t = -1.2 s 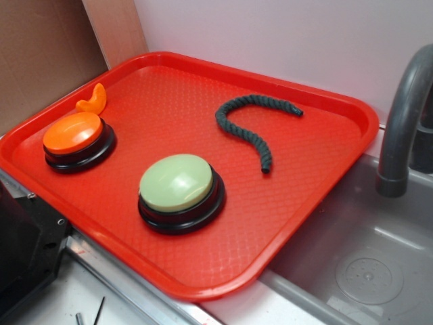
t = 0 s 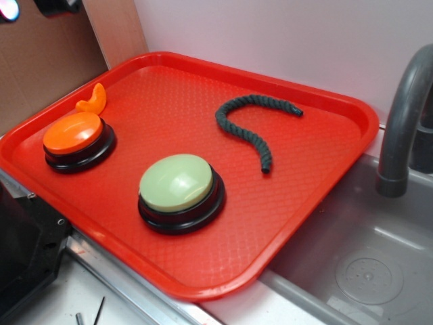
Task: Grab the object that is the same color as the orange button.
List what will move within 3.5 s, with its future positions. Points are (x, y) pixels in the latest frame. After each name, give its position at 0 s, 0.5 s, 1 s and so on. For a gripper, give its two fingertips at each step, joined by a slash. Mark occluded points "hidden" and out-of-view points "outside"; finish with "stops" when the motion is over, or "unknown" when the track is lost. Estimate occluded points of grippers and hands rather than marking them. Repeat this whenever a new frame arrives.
orange toy fruit slice: (93, 101) (93, 101) (93, 101) (93, 101) (91, 101) (91, 100) (96, 84) (93, 41)
robot's right gripper: (19, 18)/(69, 11) (48, 74)/(93, 71) (68, 117)/(110, 112) (71, 127)/(113, 120) (80, 125)/(116, 117) (100, 115)/(120, 111) (107, 105)/(128, 102) (105, 54)/(129, 49)

